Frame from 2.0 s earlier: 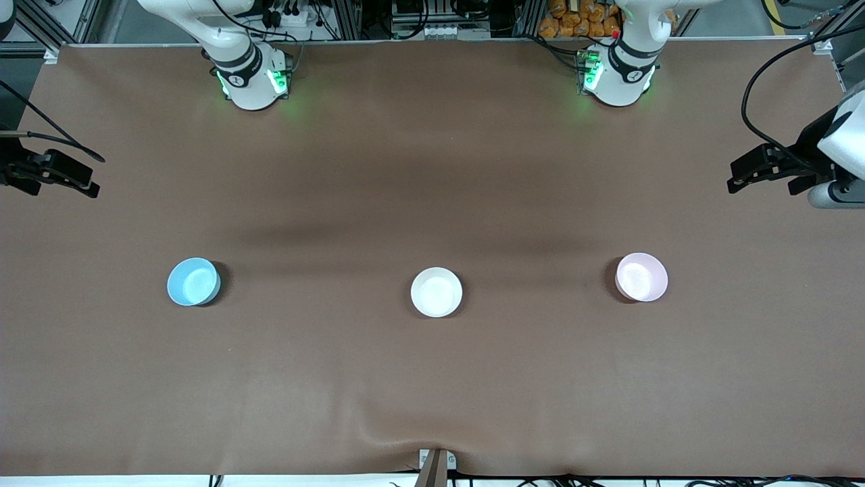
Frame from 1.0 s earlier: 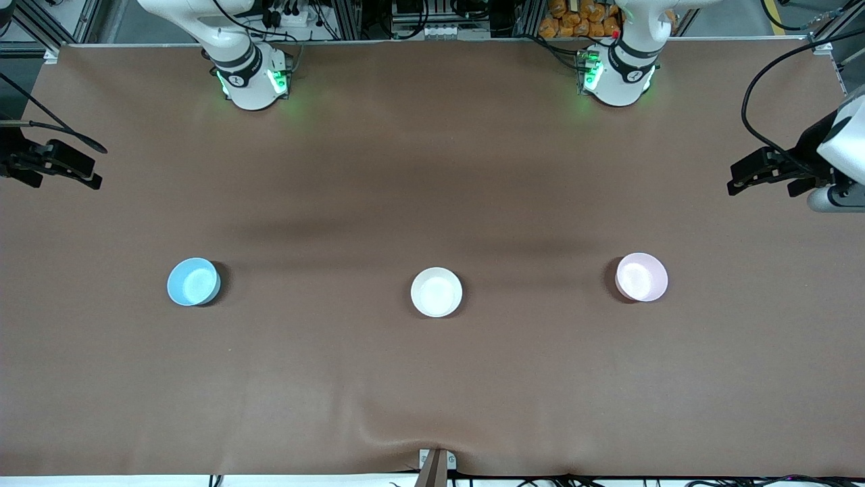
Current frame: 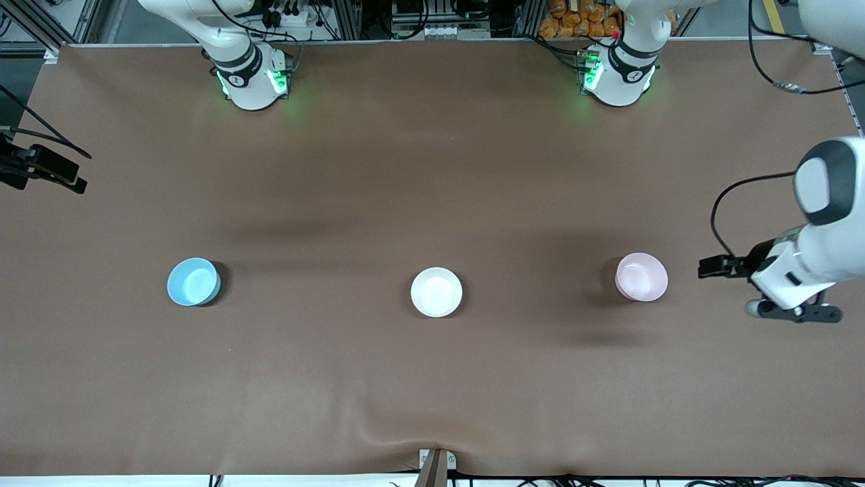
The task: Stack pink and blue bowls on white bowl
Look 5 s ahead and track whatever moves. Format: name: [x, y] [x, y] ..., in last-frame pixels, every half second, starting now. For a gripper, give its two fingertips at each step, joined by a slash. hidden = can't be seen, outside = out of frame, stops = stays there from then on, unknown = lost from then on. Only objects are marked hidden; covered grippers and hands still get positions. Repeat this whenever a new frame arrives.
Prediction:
pink bowl: [642, 277] [642, 277] [642, 277] [642, 277] [642, 277] [642, 277] [616, 282] [589, 287] [547, 286] [490, 279] [456, 279]
blue bowl: [193, 281] [193, 281] [193, 281] [193, 281] [193, 281] [193, 281] [193, 281] [193, 281] [189, 283] [182, 285] [174, 287]
robot's left gripper: [703, 273]/[748, 276] [676, 287]/[716, 292] [658, 291]/[696, 295] [650, 287]/[681, 291] [651, 284]/[665, 286] [659, 282]/[671, 284] [664, 283]/[665, 283] [632, 290]/[633, 290] [564, 284]/[565, 284] [495, 266]/[496, 265] [472, 271]/[473, 271]
robot's right gripper: [28, 184]/[83, 188] [34, 187]/[89, 190] [58, 210]/[108, 214] [79, 250]/[123, 256] [95, 282]/[136, 289] [114, 293]/[152, 300] [138, 283]/[173, 289] [153, 269]/[186, 275] [174, 273]/[182, 275] [168, 277]/[169, 277] [151, 281]/[152, 281]

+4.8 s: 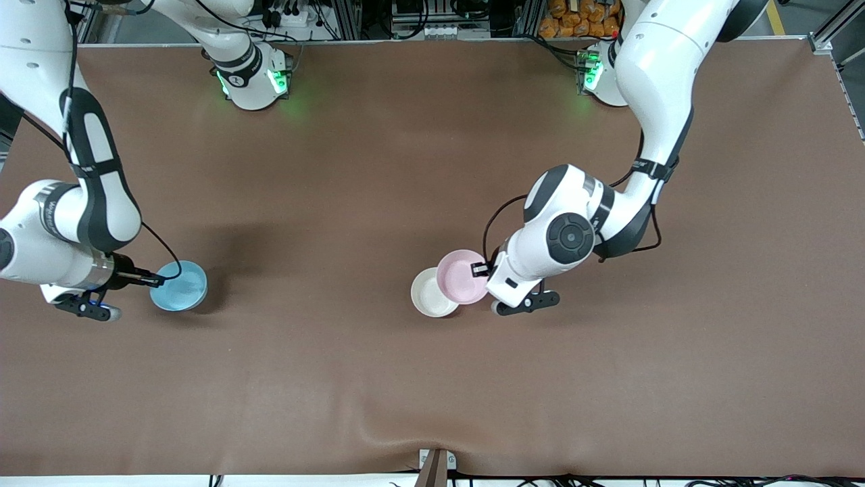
pink bowl: [462, 276] [450, 282] [437, 288] stops
blue bowl: [178, 287] [170, 287] [161, 287] [163, 285] [169, 280] [177, 276] [184, 277] [196, 279] [232, 278] [274, 274] [311, 272]
robot's left gripper: [487, 271]/[488, 270] [461, 273]/[461, 273] [462, 279]/[463, 279] [459, 285]/[460, 285] [450, 289]/[466, 285] [477, 296]/[516, 288] [584, 312]/[632, 306] [628, 289]/[679, 281] [659, 271]/[711, 265] [671, 248]/[723, 242] [701, 195]/[756, 192]
robot's right gripper: [159, 280]/[160, 280] [146, 282]/[147, 282] [141, 281]/[142, 281] [143, 280]/[144, 280] [151, 274]/[152, 274] [158, 271]/[159, 272] [167, 273]/[168, 273] [175, 274]/[176, 274] [209, 276]/[211, 276] [271, 265]/[272, 266] [294, 261]/[295, 262]

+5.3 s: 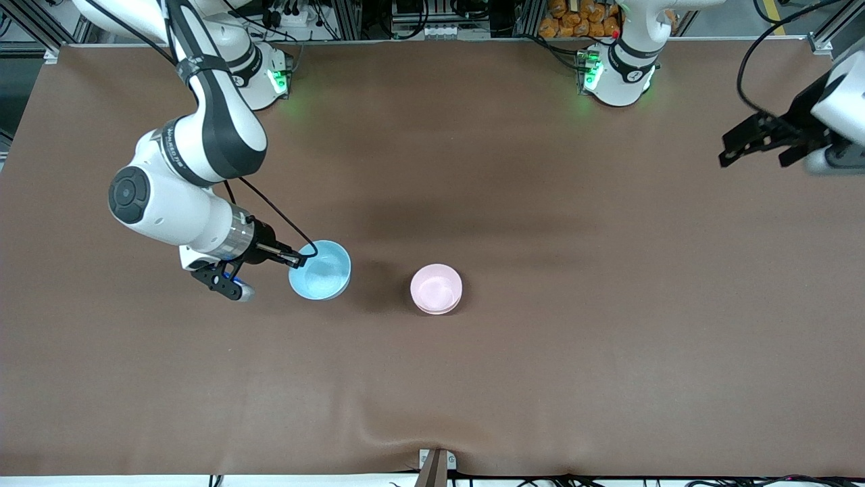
blue bowl: [320, 271] [323, 269] [371, 269] [416, 275] [423, 281] [427, 282] [432, 283] stops
robot's right gripper: [302, 260]/[303, 261] [306, 260]/[307, 260] [355, 258]/[356, 259] [401, 266]/[402, 267] [404, 278]/[405, 278] [405, 278]/[406, 279] [411, 274]/[412, 274] [413, 274]/[414, 275] [404, 277]/[420, 285] [323, 289]/[356, 304] [207, 280]/[244, 288]

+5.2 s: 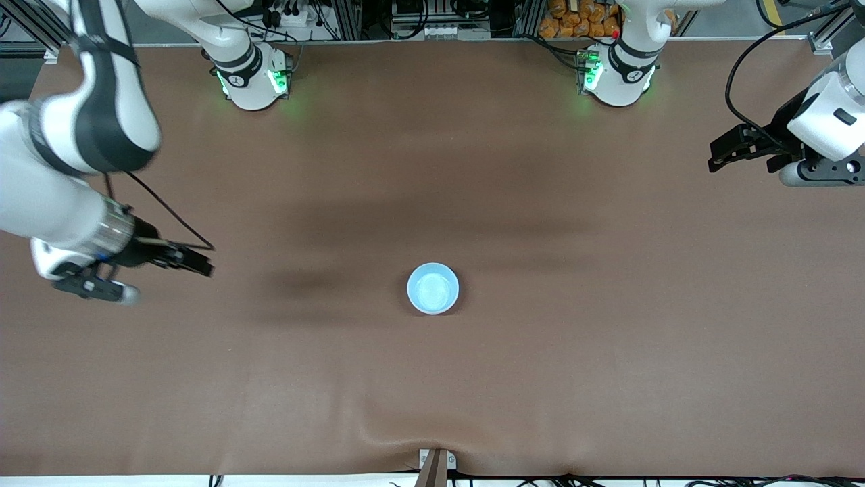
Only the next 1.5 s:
robot's right gripper: [170, 264]/[209, 272] [94, 214]/[140, 215] [89, 181]/[137, 181] [76, 173]/[126, 175]

